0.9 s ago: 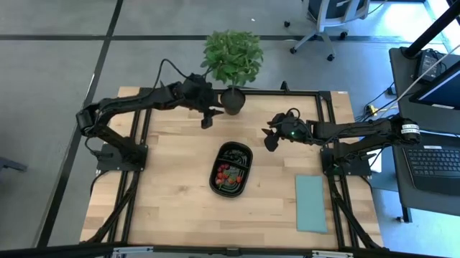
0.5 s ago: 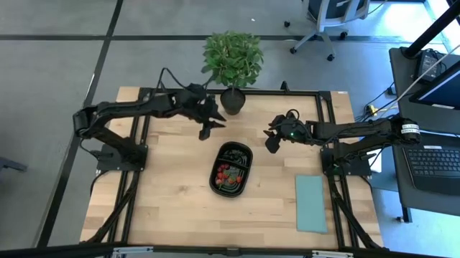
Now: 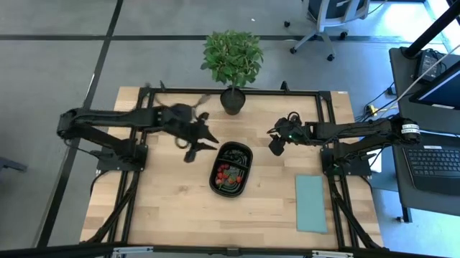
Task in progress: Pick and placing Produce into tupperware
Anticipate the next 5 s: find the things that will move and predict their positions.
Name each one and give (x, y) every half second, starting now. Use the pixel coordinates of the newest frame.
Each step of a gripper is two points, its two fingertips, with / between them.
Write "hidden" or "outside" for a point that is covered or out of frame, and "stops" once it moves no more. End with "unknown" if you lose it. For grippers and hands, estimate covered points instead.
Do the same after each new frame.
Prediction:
robot's left gripper: (218, 142)/(217, 148) (191, 138)/(190, 144) (184, 144)/(183, 149) (184, 146)/(183, 151) (184, 143)/(183, 148) (182, 137)/(183, 142) (180, 124)/(181, 129) (176, 116)/(178, 121) stops
robot's right gripper: (270, 136)/(275, 130) (269, 134)/(273, 128) (272, 148)/(274, 141) (276, 147)/(277, 140) (279, 138)/(281, 131) (286, 137)/(288, 130) (290, 132)/(293, 125) (296, 117)/(302, 111) (301, 111)/(308, 106) stops

